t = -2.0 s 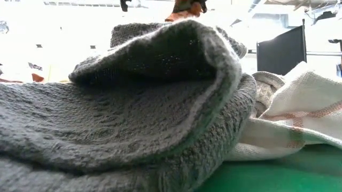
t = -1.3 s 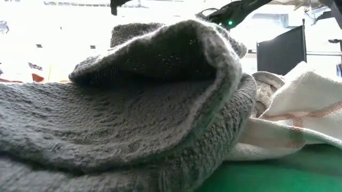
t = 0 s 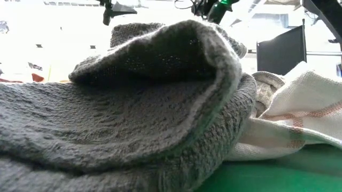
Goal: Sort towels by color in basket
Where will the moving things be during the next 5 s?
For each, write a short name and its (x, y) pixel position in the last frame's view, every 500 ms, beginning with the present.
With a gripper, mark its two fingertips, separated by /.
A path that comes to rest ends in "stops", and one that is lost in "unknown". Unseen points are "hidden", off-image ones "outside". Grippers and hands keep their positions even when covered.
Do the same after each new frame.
robot's left gripper: (137, 12)/outside (137, 13)/(140, 0) (137, 11)/outside (136, 12)/outside (133, 9)/outside (128, 4)/outside (122, 0)/outside (124, 24)/(125, 8) (129, 55)/(123, 43) (133, 94)/(124, 96) (130, 83)/(130, 83)
robot's right gripper: (185, 56)/(195, 62) (185, 96)/(195, 100) (177, 78)/(187, 84) (189, 68)/(197, 71) (168, 80)/(176, 84) (151, 73)/(158, 79) (156, 60)/(163, 66) (177, 33)/(180, 38) (200, 12)/(205, 18) (205, 1)/(209, 8) outside/(212, 5)

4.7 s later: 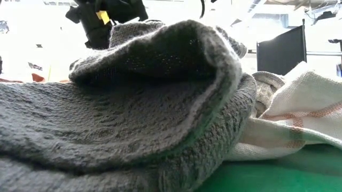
gray checked towel: hidden hidden (133, 29) (135, 23) (131, 23) (131, 23) (153, 23) (180, 29) (198, 33) (200, 32) (202, 32)
orange towel: (67, 85) (72, 83) (79, 80) stops
robot's left gripper: (132, 101)/(128, 102) (136, 36)/(136, 36) outside outside outside outside outside outside outside stops
robot's right gripper: outside/(210, 5) outside/(203, 0) outside outside outside outside outside (175, 0)/(177, 1) (202, 26)/(203, 25) outside (189, 19)/(190, 19)

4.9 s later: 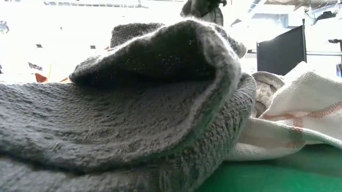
robot's right gripper: (195, 19)/(196, 19) (174, 34)/(175, 34) (188, 64)/(189, 65) (180, 73)/(180, 73) (177, 70)/(177, 70) (198, 86)/(199, 86) (193, 79)/(198, 81) (180, 54)/(187, 59) (170, 96)/(180, 101) (172, 70)/(181, 77) (193, 75)/(201, 78)

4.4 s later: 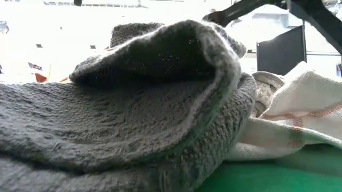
robot's left gripper: outside outside outside outside outside (112, 3)/outside (126, 24)/(128, 14) (134, 29)/(135, 22) (131, 5)/outside (109, 29)/(110, 13) (87, 34)/(89, 21)
robot's right gripper: (171, 81)/(180, 87) (188, 68)/(197, 72) (179, 99)/(187, 102) (179, 93)/(187, 98) (185, 48)/(193, 55) (165, 8)/(171, 21) outside/(177, 16) (175, 11)/(184, 22) outside/(180, 9) outside/(173, 12) (124, 45)/(123, 55)

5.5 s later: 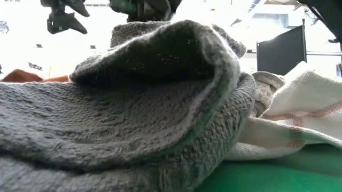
orange towel: (64, 82) (129, 62) (194, 41) (186, 29) hidden hidden hidden hidden hidden hidden hidden
robot's left gripper: (87, 32)/(89, 19) outside outside (130, 11)/(137, 3) (130, 8)/(134, 2) (129, 8)/(134, 1) (131, 8)/outside (133, 7)/outside (132, 9)/(136, 1) (131, 7)/outside (129, 5)/outside
robot's right gripper: (120, 61)/(120, 61) outside outside outside (183, 35)/(183, 35) (205, 71)/(205, 71) (181, 99)/(182, 100) (188, 82)/(194, 85) (168, 41)/(169, 45) (160, 67)/(161, 70) (159, 68)/(159, 68)

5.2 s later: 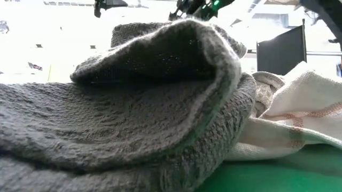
robot's left gripper: (128, 5)/outside (128, 5)/outside (128, 7)/outside (128, 7)/outside (128, 7)/outside (128, 8)/(131, 0) (125, 7)/outside (121, 7)/outside (118, 3)/outside (122, 9)/(125, 0) (121, 19)/(125, 10)
robot's right gripper: (166, 52)/(166, 52) (202, 75)/(202, 75) (195, 92)/(195, 92) (202, 70)/(208, 73) (178, 48)/(185, 59) (180, 93)/(190, 103) (174, 56)/(182, 66) (164, 83)/(172, 91) (164, 70)/(172, 80) (191, 33)/(188, 45) (206, 39)/(195, 54)

